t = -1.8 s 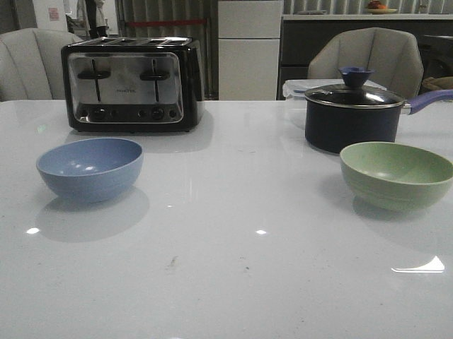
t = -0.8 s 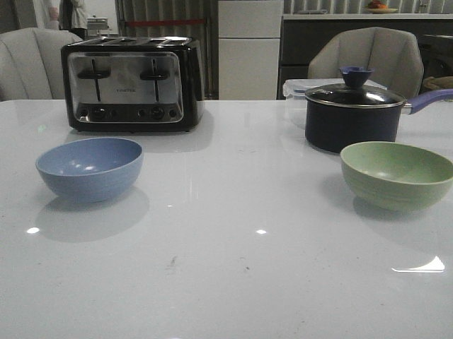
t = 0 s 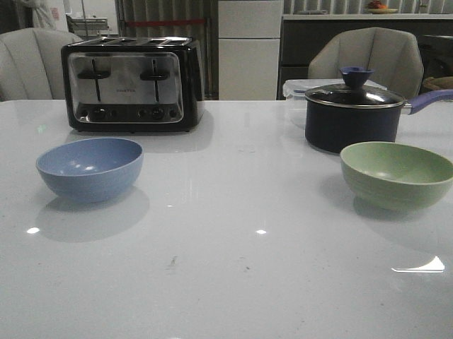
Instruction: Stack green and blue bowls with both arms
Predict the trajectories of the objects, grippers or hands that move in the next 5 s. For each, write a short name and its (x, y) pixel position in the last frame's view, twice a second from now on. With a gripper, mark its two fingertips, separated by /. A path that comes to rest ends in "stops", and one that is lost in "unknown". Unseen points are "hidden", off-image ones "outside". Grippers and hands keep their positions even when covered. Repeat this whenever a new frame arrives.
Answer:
green bowl: (397, 176) (397, 176) (397, 176) (390, 166) (378, 148) (366, 130) (276, 164) (233, 200) (230, 207) stops
robot's right gripper: outside outside outside (442, 146)/outside (435, 184)/outside (422, 140)/(437, 139) (291, 149)/(304, 148) (266, 206)/(281, 205) (261, 148)/(291, 144) (382, 35)/(418, 32) outside

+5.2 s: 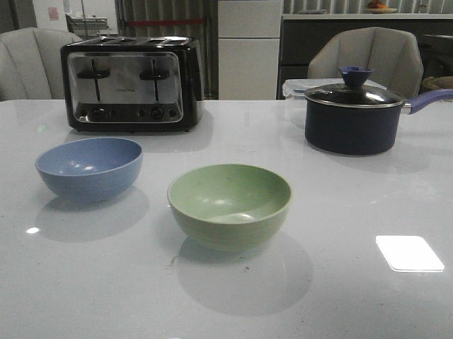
blue bowl: (90, 169) (90, 169) (90, 169) (90, 166) (100, 131) (153, 90) (229, 143) (227, 177) stops
robot's left gripper: outside outside/(40, 136) (37, 166)/(79, 171) (52, 178)/(67, 180) (63, 125)/(72, 124) (130, 92)/(139, 91) (199, 146)/(207, 147) (197, 164)/(205, 167) (190, 161)/(218, 167) (170, 89)/(201, 93) (34, 79)/(65, 91)

